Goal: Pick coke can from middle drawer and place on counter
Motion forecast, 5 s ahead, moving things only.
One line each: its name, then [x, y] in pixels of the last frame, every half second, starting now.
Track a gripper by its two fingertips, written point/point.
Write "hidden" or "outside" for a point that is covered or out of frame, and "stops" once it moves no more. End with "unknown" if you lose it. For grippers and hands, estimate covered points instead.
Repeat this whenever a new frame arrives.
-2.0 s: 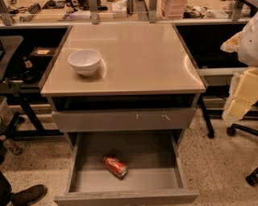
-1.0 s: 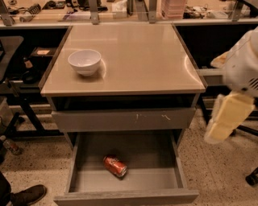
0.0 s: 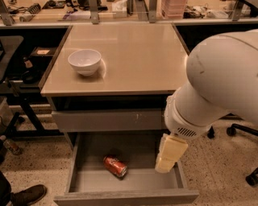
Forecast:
gripper with yellow padded fingers: [161, 171]/[168, 99] [148, 180]/[156, 114] [137, 184]/[146, 123] [127, 185]/[137, 128] [116, 186]/[127, 134] [119, 184]/[131, 137] [125, 178]/[139, 140] [127, 177]/[141, 140] [125, 179]/[139, 144] [120, 184]/[135, 150] [119, 185]/[135, 152]

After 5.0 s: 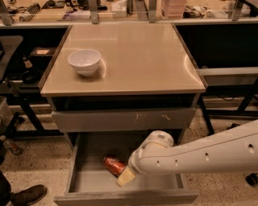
red coke can: [115, 166] [115, 166] [115, 166] [115, 166] [115, 166] [115, 166] [115, 166] [115, 166] [114, 166] [113, 167] [110, 169]
gripper with yellow padded fingers: [119, 185]/[135, 152] [116, 184]/[132, 152] [110, 180]/[127, 152] [107, 180]/[125, 152] [104, 181]/[122, 152] [103, 183]/[121, 155] [102, 186]/[121, 157] [101, 188]/[121, 158] [103, 186]/[120, 160] [106, 184]/[118, 163] [110, 181]/[117, 167]

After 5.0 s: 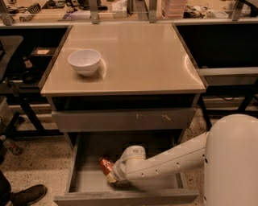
red coke can: [110, 169] [109, 169] [109, 169] [113, 169] [117, 167] [123, 164] [127, 161] [130, 157] [132, 153] [136, 149] [139, 144]
gripper with yellow padded fingers: [110, 181]/[117, 167] [109, 181]/[117, 167] [109, 181]/[117, 167] [112, 182]/[121, 167] [116, 181]/[125, 165] [122, 179]/[131, 162] [126, 177]/[135, 160] [127, 174]/[138, 156] [130, 170]/[141, 151] [133, 167]/[144, 148] [136, 164]/[148, 144]

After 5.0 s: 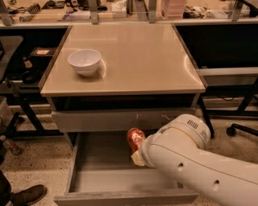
red coke can: [139, 144] [140, 133] [141, 121] [143, 107] [146, 90] [147, 83] [148, 76] [148, 67] [147, 62] [141, 62] [139, 63]
gripper with yellow padded fingers: [136, 164]/[148, 144] [137, 153]/[149, 132] [138, 141]/[151, 119] [140, 128]/[153, 106] [141, 110]/[156, 88] [142, 102]/[157, 81] [142, 94]/[158, 74] [142, 82]/[158, 64] [140, 74]/[156, 58] [135, 73]/[151, 58] [133, 73]/[149, 59]

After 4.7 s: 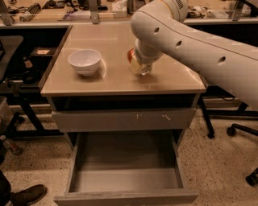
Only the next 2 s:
red coke can: [139, 62] [139, 63] [140, 63] [143, 63] [146, 65]
gripper with yellow padded fingers: [133, 73]/[149, 58] [133, 74]/[149, 59] [133, 73]/[150, 59] [131, 73]/[152, 58] [124, 76]/[157, 55]

